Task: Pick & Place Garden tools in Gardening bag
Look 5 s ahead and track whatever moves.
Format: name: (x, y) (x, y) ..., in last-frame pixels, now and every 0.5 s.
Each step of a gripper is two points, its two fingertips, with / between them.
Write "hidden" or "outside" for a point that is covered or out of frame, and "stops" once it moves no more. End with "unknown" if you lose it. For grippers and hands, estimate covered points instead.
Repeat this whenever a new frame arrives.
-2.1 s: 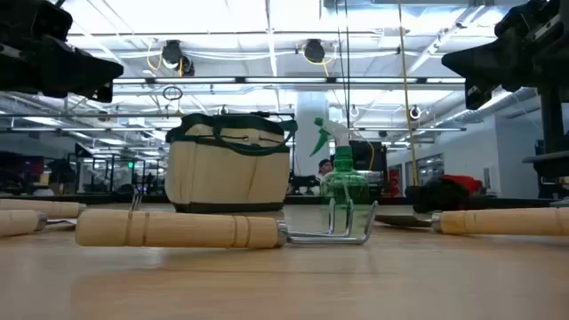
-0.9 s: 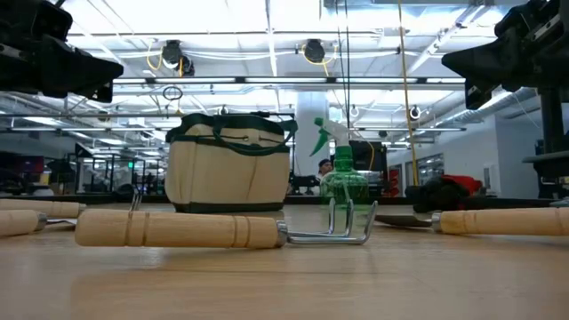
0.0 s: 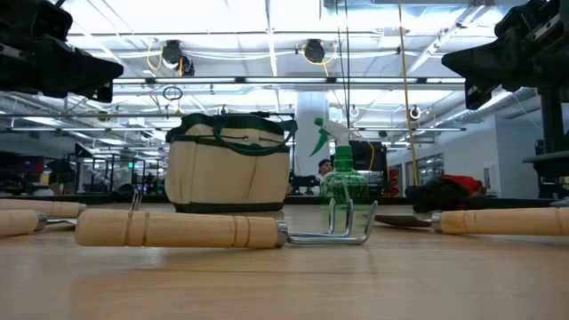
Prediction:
robot's left gripper: (121, 68)/(118, 67) (121, 68)/(118, 67) (121, 68)/(119, 67) (121, 68)/(118, 67) (121, 68)/(118, 67) (121, 68)/(118, 67) (121, 68)/(118, 67) (121, 68)/(118, 67) (121, 68)/(118, 67) (121, 68)/(118, 67) (122, 51)/(120, 49)

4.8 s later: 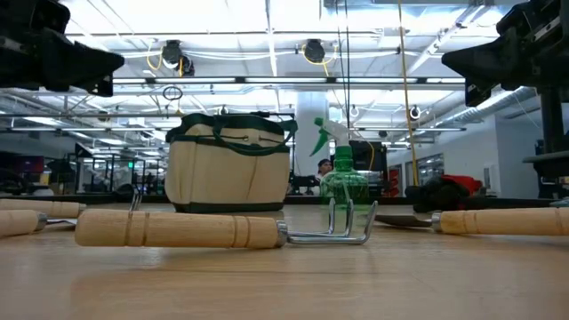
robot's left gripper: (122, 57)/(119, 56) (121, 32)/(119, 30) (137, 47)/(135, 45) (140, 41)/(138, 39) (164, 13)/(161, 3) (178, 28)/(180, 20) (192, 59)/(196, 53) (196, 63)/(200, 57) stops
robot's right gripper: (448, 67)/(448, 67) (446, 37)/(445, 37) (438, 51)/(437, 52) (426, 61)/(422, 68) (401, 8)/(401, 11) (353, 51)/(354, 53) (339, 94)/(340, 98) (336, 119)/(337, 122) (336, 110)/(336, 113) (342, 115)/(339, 117) (338, 133)/(336, 134)

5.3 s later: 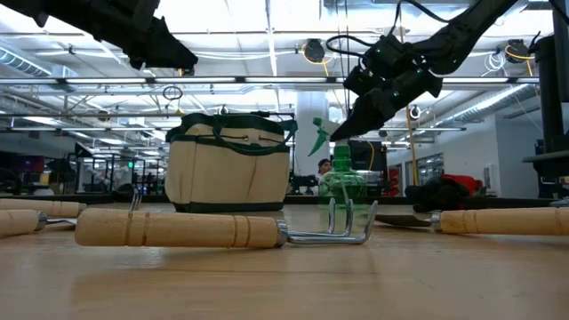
green spray bottle: (340, 171) (323, 123) (305, 74) (285, 72) (276, 100) (288, 125) (303, 141) (314, 145) (321, 145) (326, 151) (327, 152)
beige and green gardening bag: (229, 164) (229, 164) (229, 164) (229, 164) (235, 164) (254, 163) (280, 163) (299, 164) (308, 164) (316, 164) (318, 164)
robot's left gripper: (195, 66)/(198, 61) (197, 65)/(199, 57) (209, 91)/(208, 87) (207, 108)/(203, 107) (197, 124)/(189, 123) (226, 96)/(225, 96) (240, 93)/(240, 93) (256, 96)/(250, 99) (277, 125)/(271, 132) (291, 106)/(290, 106) (290, 108)/(284, 114)
robot's right gripper: (337, 135)/(336, 136) (336, 115)/(336, 116) (330, 30)/(331, 33) (305, 47)/(306, 50) (295, 75)/(296, 78) (300, 95)/(302, 97) (309, 111)/(311, 113) (327, 103)/(328, 104) (335, 110)/(337, 111) (343, 119)/(345, 120) (343, 119)/(345, 120)

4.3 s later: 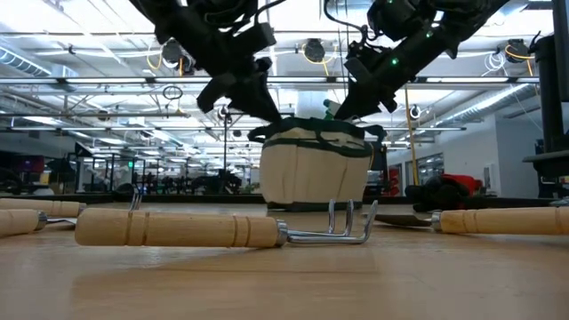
beige and green gardening bag: (316, 164) (318, 164) (320, 164) (321, 163) (323, 159) (324, 155) (323, 155) stops
robot's left gripper: (282, 118)/(282, 119) (290, 106)/(289, 108) (296, 112)/(289, 120) (290, 139)/(287, 142) (301, 125)/(300, 125) (308, 115)/(307, 116) (308, 115)/(307, 115) (311, 111)/(305, 116) (310, 95)/(303, 104) (271, 67)/(264, 72) (185, 82)/(180, 78)
robot's right gripper: (341, 117)/(343, 118) (343, 119)/(345, 120) (343, 119)/(345, 120) (343, 119)/(345, 120) (342, 119)/(344, 120) (339, 118)/(340, 119) (328, 120)/(332, 122) (327, 119)/(330, 121) (328, 93)/(331, 96) (337, 73)/(335, 80) (343, 63)/(337, 71)

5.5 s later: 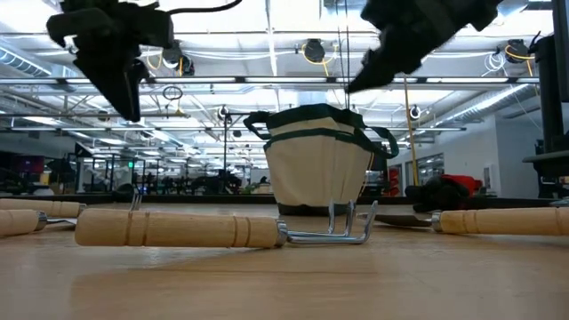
wooden-handled hand rake: (64, 208) (64, 208) (64, 208) (84, 204) (180, 106) (276, 8) (310, 42) (326, 75) (331, 90) hidden hidden
robot's left gripper: (136, 124)/(130, 121) (70, 185)/(65, 183) (52, 220)/(47, 219) (87, 213)/(85, 213) (215, 87)/(214, 83) (286, 8)/outside (313, 50)/(312, 41) (326, 91)/(327, 84) (329, 107)/(330, 100) (324, 117)/(325, 105) (325, 117)/(326, 103)
robot's right gripper: (356, 83)/(350, 89) (381, 103)/(376, 105) (378, 101)/(373, 104) (377, 101)/(373, 104) (364, 91)/(360, 95) (355, 87)/(350, 90) (349, 86)/(345, 83) (353, 83)/(350, 79) stops

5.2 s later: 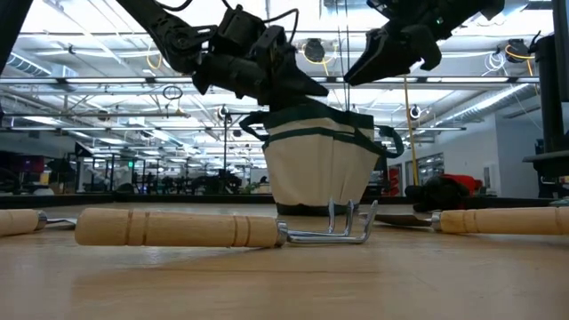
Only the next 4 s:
wooden-handled trowel: (32, 222) (32, 222) (32, 222) (32, 222) (33, 222) (36, 222) (84, 180) (161, 110) (238, 40)
robot's left gripper: (326, 105)/(327, 91) (294, 65)/(292, 53) (226, 101)/(224, 87) (153, 139)/(157, 125) (91, 144)/(100, 129) outside outside/(5, 241) (101, 210)/(108, 207) (245, 55)/(247, 46)
robot's right gripper: (353, 81)/(349, 79) (362, 89)/(355, 89) (367, 96)/(360, 98) (367, 96)/(360, 99) (367, 96)/(360, 99) (367, 96)/(360, 99) (366, 95)/(359, 98) (361, 90)/(355, 92) (360, 88)/(354, 90)

